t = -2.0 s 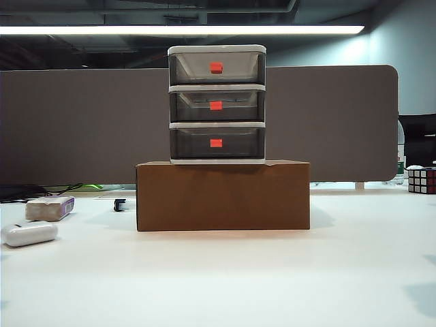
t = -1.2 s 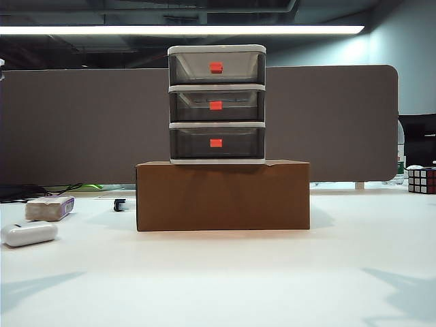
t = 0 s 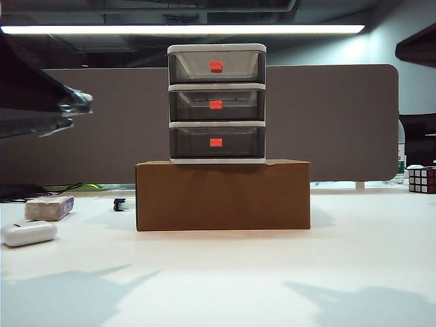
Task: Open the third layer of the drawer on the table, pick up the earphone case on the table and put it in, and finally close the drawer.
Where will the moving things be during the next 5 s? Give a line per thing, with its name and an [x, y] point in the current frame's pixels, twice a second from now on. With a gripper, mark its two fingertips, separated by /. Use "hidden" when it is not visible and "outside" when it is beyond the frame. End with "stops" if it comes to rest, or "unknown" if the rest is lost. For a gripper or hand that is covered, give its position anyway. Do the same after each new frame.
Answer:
robot's left gripper: [71, 114]/[87, 101] [160, 133]/[177, 124] [190, 144]/[210, 140] [206, 144]/[226, 141] [212, 144]/[232, 141] [208, 150]/[228, 147] [208, 143]/[227, 140] [207, 145]/[223, 144] [212, 149]/[221, 148] [216, 148]/[218, 148] [218, 148]/[220, 147]
robot's right gripper: [397, 59]/[397, 59] [344, 75]/[344, 75] [301, 38]/[301, 38] [288, 73]/[288, 73] [276, 86]/[276, 86] [276, 84]/[276, 84] [276, 84]/[276, 84] [276, 83]/[276, 83] [276, 81]/[276, 81] [259, 77]/[259, 77] [238, 84]/[238, 84]

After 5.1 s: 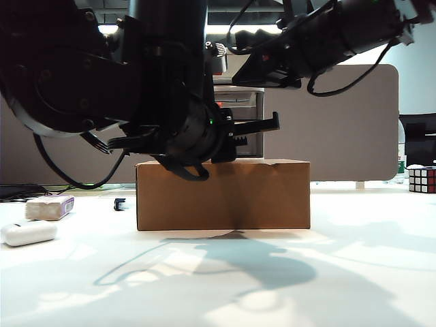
white earphone case: [29, 234] [29, 234] [29, 234] [29, 234] [29, 234] [29, 234] [29, 234] [29, 234] [29, 234] [30, 234] [37, 215]
robot's left gripper: [219, 147]/[220, 147] [220, 148]/[222, 148] [213, 153]/[214, 153] [165, 115]/[167, 115] [49, 62]/[50, 62] outside [10, 175]/[40, 175] [28, 195]/[52, 205] [11, 217]/[34, 223] [22, 235]/[43, 240] [37, 236]/[47, 237]
robot's right gripper: [238, 85]/[238, 85] [242, 82]/[242, 82] [243, 82]/[243, 82] [241, 85]/[241, 85] [250, 56]/[250, 56] [258, 64]/[258, 64] [258, 78]/[258, 78] [260, 85]/[260, 85] stops

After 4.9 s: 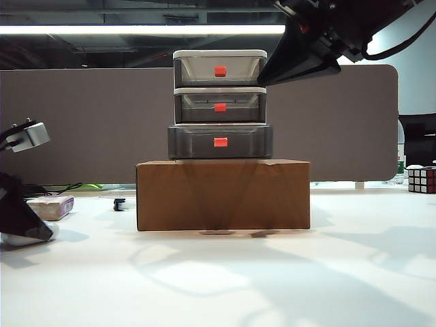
white earphone case: [31, 234] [65, 139] [186, 117] [208, 115] [203, 145] [201, 148] [202, 147] [204, 148] stops
translucent drawer with red handle: [220, 142] [220, 142] [220, 142] [213, 142] [209, 142] [209, 142] [211, 142] [213, 143] stops
robot's left gripper: [34, 236]/[45, 238] [71, 138]/[79, 138] [203, 100]/[212, 100] [212, 116]/[223, 118] [204, 121]/[220, 123] [191, 130]/[192, 130] [202, 147]/[202, 148] [200, 140]/[201, 140] [198, 139]/[198, 139] [129, 71]/[130, 71] [15, 58]/[16, 58]
robot's right gripper: [261, 86]/[261, 86] [262, 86]/[262, 86] [265, 79]/[265, 79] [266, 79]/[266, 79] [266, 80]/[266, 80] [257, 37]/[257, 37] [216, 29]/[216, 29] [220, 62]/[220, 62] [222, 62]/[222, 62] outside outside

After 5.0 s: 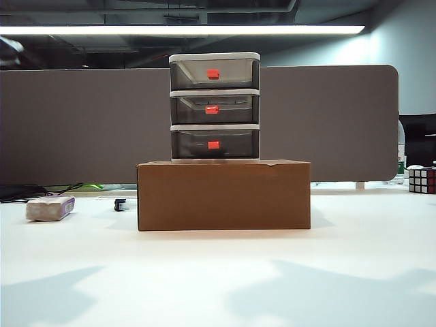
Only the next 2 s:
robot's left gripper: [14, 56]/[14, 55] outside outside outside outside
robot's right gripper: outside [433, 75]/[433, 75] [431, 108]/[431, 108] outside outside

